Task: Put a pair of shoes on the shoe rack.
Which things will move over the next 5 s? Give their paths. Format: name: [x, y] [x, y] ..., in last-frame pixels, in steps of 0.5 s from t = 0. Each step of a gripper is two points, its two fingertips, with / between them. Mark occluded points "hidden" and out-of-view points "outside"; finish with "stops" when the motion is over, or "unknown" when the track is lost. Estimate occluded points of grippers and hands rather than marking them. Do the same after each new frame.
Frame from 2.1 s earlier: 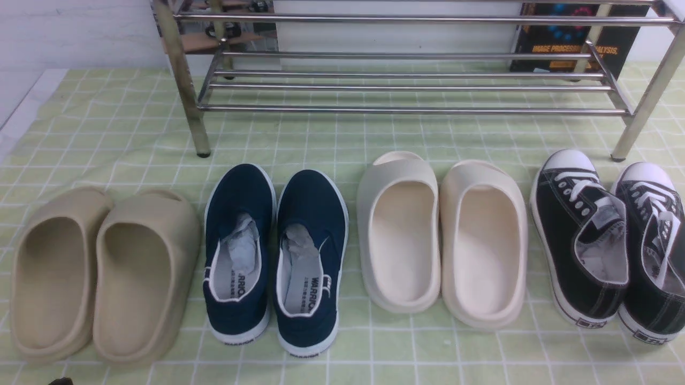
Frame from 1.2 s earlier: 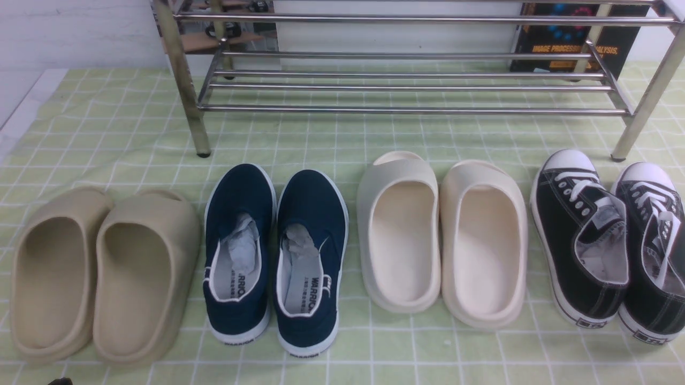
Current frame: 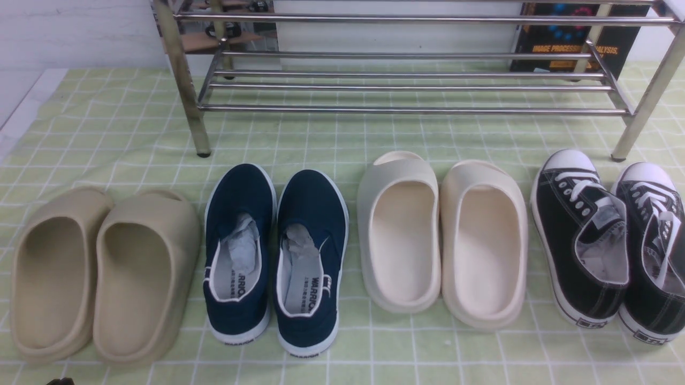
black lace-up sneaker: [580, 237] [580, 237] [581, 238] [575, 219] [559, 172] [544, 124] [526, 93] [514, 90] stops
black lace-up sneaker: [653, 252] [653, 252] [653, 252] [653, 253] [653, 253] [654, 254] [654, 255] [654, 255] [654, 255] [650, 243] [630, 187]
robot's right gripper: outside outside [581, 245]/[620, 236] [549, 259]/[567, 257] [581, 224]/[583, 224] [548, 148]/[550, 148] [507, 107]/[509, 106] [487, 95]/[502, 92] [502, 50]/[546, 44] [624, 264]/[678, 265] [643, 284]/[651, 284]

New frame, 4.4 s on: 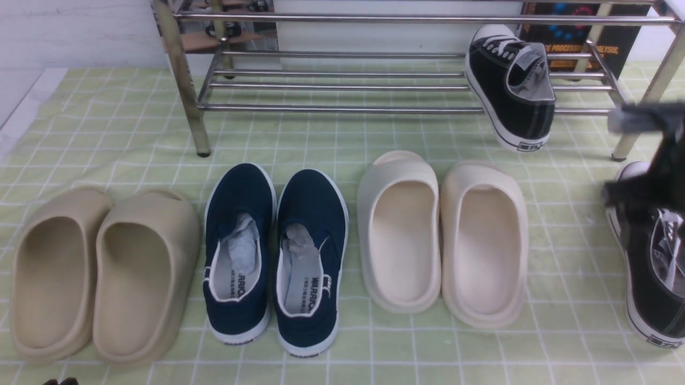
black lace-up sneaker: [654, 255] [634, 198] [615, 141] [595, 84] [586, 80] [577, 77] [579, 75] [580, 75] [583, 74] [584, 77] [585, 81]
robot's right gripper: [623, 239]/[680, 238] [633, 286]/[650, 286] [639, 196]/[646, 195] [578, 110]/[585, 110] [564, 107]/[570, 107] [551, 92]/[577, 89] [584, 58]/[631, 51] [605, 116]/[642, 115] [604, 111]/[612, 111] [630, 74]/[641, 73] [601, 105]/[621, 104]

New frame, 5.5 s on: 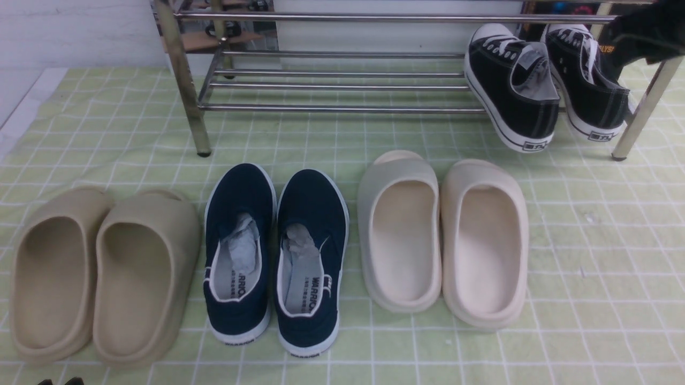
robot's right gripper: [616, 57]/[646, 55] outside outside outside outside outside outside outside stops

